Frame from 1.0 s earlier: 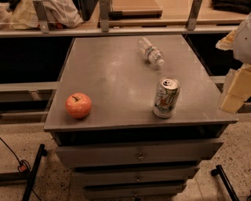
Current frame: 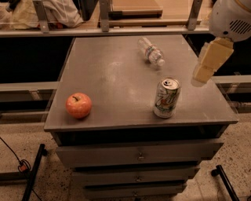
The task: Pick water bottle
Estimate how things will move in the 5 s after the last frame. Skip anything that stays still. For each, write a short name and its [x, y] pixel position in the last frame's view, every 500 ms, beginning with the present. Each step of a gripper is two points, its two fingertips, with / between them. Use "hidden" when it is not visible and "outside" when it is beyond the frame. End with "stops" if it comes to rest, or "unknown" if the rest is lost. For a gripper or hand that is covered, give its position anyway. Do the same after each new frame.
robot gripper: [197, 84]/[195, 75] [181, 66]/[180, 58] [177, 59]/[177, 52] [174, 55]/[173, 49] [164, 49]/[163, 44] [154, 44]/[153, 40] [148, 43]/[147, 39] [145, 46]/[145, 42] [143, 51]/[144, 46] [142, 56]/[143, 50] [146, 58]/[148, 51]

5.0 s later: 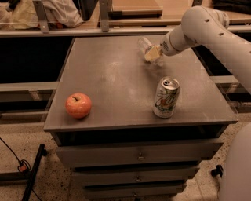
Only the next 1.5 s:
clear plastic water bottle: [150, 51] [149, 50] [151, 41] [152, 33]
robot gripper: [146, 58]/[148, 51] [147, 58]/[150, 50] [149, 50]/[152, 42] [151, 42]/[153, 35]

